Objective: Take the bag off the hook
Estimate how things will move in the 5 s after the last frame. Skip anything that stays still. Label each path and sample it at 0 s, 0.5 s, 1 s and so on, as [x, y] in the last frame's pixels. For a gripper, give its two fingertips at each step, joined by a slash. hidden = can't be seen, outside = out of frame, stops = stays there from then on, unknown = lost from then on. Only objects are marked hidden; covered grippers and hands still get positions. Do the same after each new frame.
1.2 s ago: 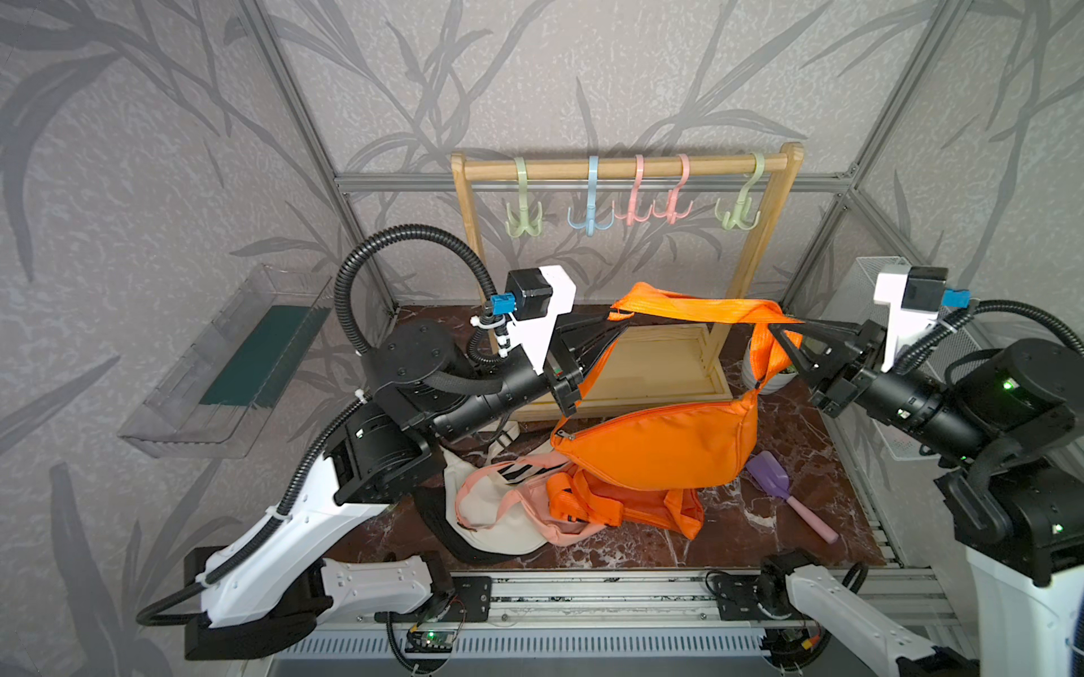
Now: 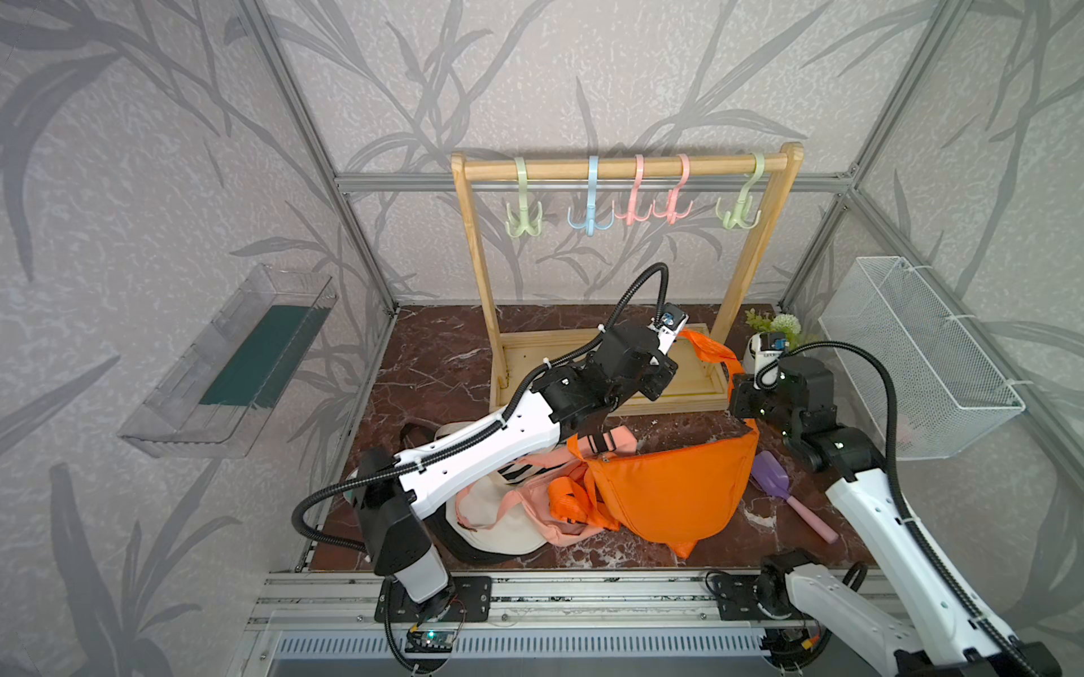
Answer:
robot's left gripper: [662, 346]/[663, 347] [650, 359]/[651, 360] [648, 382]/[649, 383] [647, 397]/[662, 409] [630, 396]/[650, 413] [491, 367]/[523, 372] [419, 396]/[452, 390] [422, 402]/[453, 395] [419, 397]/[459, 389] stops
robot's right gripper: [734, 377]/[737, 378] [732, 390]/[736, 391] [732, 399]/[742, 400] [731, 403]/[746, 406] [735, 403]/[751, 406] [724, 399]/[748, 398] [710, 406]/[733, 403] [697, 402]/[719, 397] [702, 392]/[743, 391] stops

